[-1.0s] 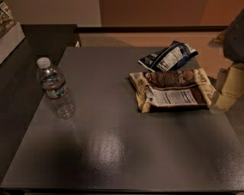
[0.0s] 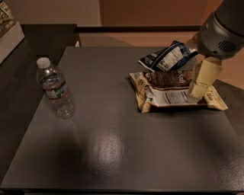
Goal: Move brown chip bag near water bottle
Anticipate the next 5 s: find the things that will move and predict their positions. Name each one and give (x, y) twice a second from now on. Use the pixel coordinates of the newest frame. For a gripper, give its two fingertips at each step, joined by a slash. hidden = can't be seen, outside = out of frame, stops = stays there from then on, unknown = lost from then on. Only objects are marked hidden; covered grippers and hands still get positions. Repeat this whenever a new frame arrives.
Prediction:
brown chip bag: (176, 91) (176, 91) (176, 91) (176, 91) (176, 90) (175, 89) (169, 84) (154, 82) (135, 80) (120, 83) (114, 87)
robot gripper: (192, 101)/(187, 45) (176, 95)/(169, 50) (164, 97)/(156, 56) (163, 101)/(154, 64) (161, 99)/(154, 70) (158, 93)/(155, 75) (152, 80)/(151, 73) (140, 78)/(139, 71) (122, 75)/(122, 68) (107, 78)/(107, 71) (99, 84)/(99, 75)

